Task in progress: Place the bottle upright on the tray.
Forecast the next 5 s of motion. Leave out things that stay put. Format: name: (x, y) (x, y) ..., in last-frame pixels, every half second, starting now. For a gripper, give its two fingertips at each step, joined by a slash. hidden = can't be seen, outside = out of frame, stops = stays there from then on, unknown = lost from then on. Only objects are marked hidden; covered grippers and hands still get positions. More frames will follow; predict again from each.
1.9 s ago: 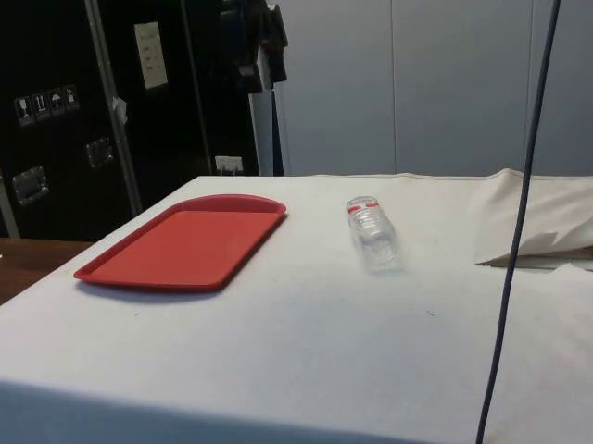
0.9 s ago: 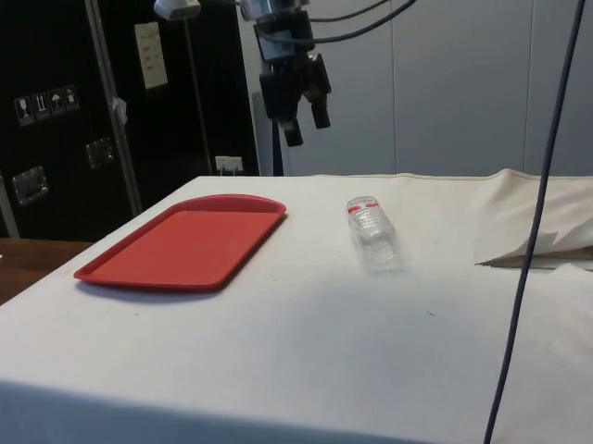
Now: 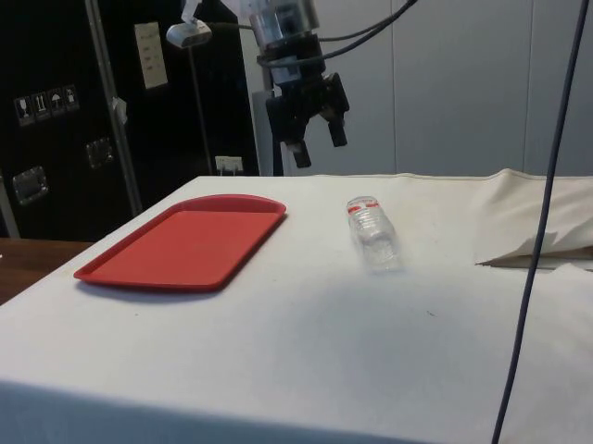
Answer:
black two-finger gripper: (304, 166)/(341, 145) (304, 171)/(345, 150) (304, 177)/(349, 154) (304, 176)/(352, 154) (310, 174)/(358, 152) (318, 172)/(365, 151) (318, 178)/(367, 157) (317, 186)/(367, 166) (317, 190)/(368, 173) (316, 193)/(368, 178) (315, 196)/(368, 184)

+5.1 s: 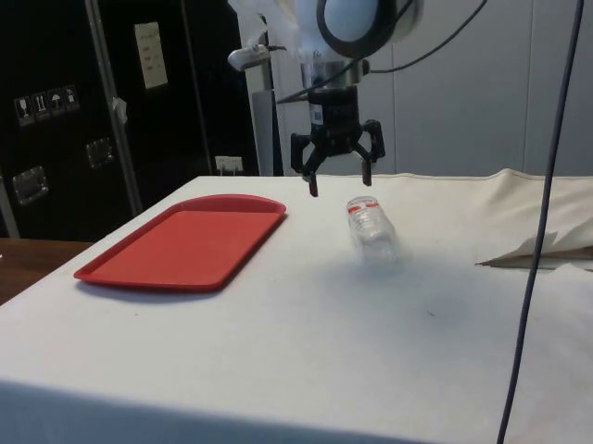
black two-finger gripper: (315, 196)/(368, 185) (328, 194)/(380, 185) (335, 194)/(385, 186) (337, 193)/(387, 184) (342, 195)/(392, 186) (342, 200)/(392, 190) (343, 204)/(392, 194) (344, 207)/(393, 196) (347, 206)/(395, 195) (342, 207)/(392, 197) (341, 213)/(392, 203)

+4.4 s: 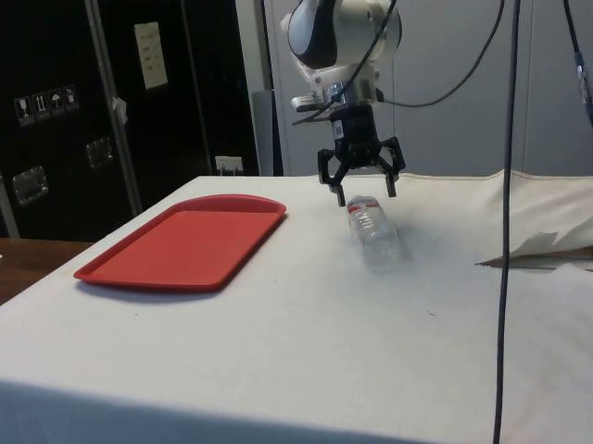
clear plastic bottle with red label: (373, 233) (373, 233) (373, 233) (373, 233) (373, 233) (373, 233) (374, 232) (375, 228) (377, 224) (374, 208) (367, 185)
black two-finger gripper: (343, 206)/(392, 196) (341, 212)/(392, 202) (340, 218)/(391, 208) (342, 218)/(392, 209) (341, 227)/(392, 216) (342, 229)/(393, 219) (345, 229)/(392, 220) (351, 227)/(387, 219) (356, 224)/(383, 217) (354, 208)/(376, 203) (346, 187)/(370, 181)

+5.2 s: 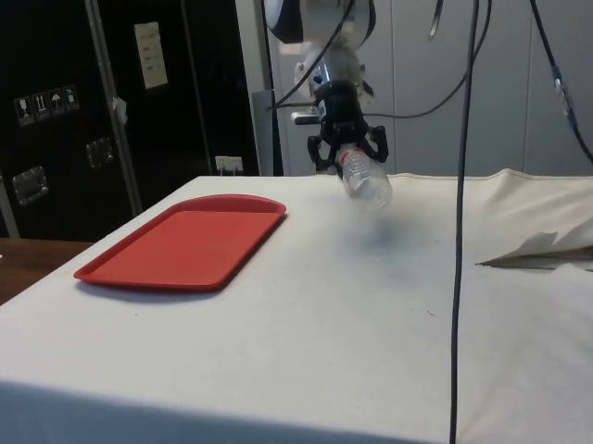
clear plastic bottle with red label: (364, 177) (358, 168) (352, 159) (347, 153) (341, 147) (336, 141) (330, 136) (322, 131) (307, 130) (292, 128) (281, 124)
black two-finger gripper: (343, 179)/(367, 172) (337, 167)/(360, 160) (331, 155)/(354, 149) (325, 147)/(349, 141) (319, 138)/(344, 133) (314, 130)/(339, 125) (308, 124)/(332, 118) (300, 117)/(324, 112) (287, 116)/(312, 111) (274, 111)/(300, 106) (264, 105)/(290, 100)

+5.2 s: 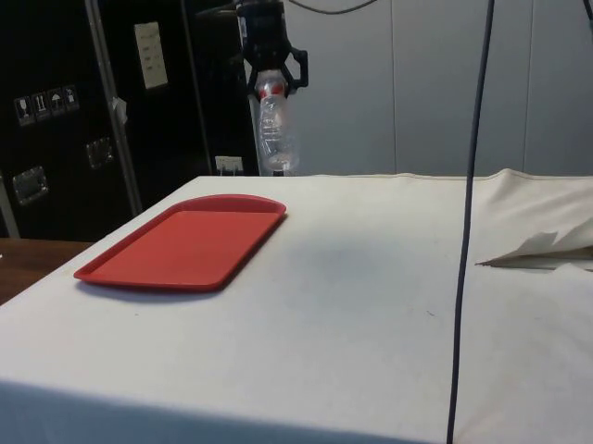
clear plastic bottle with red label: (276, 122) (268, 117) (262, 113) (259, 110) (257, 108) (254, 106) (247, 106) (239, 109) (231, 112) (225, 119) (215, 125)
black two-finger gripper: (259, 103)/(286, 98) (253, 99)/(279, 94) (247, 95)/(272, 91) (244, 92)/(269, 89) (241, 91)/(266, 88) (238, 89)/(261, 86) (232, 89)/(254, 87) (225, 92)/(246, 90) (216, 94)/(237, 93) (210, 100)/(230, 100) (201, 105)/(221, 105)

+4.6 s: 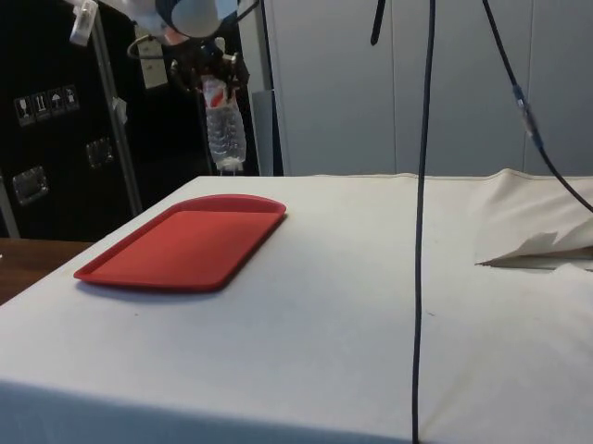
clear plastic bottle with red label: (223, 120) (213, 127) (203, 130) (195, 133) (192, 137) (189, 141) (190, 155) (191, 172) (192, 186) (194, 191) (195, 194)
black two-finger gripper: (208, 102)/(229, 101) (199, 106)/(219, 105) (189, 109)/(208, 108) (182, 111)/(200, 111) (179, 115)/(197, 114) (177, 119)/(195, 119) (178, 133)/(196, 133) (180, 149)/(197, 149) (181, 163)/(198, 164) (183, 167)/(200, 169) (184, 170)/(201, 171)

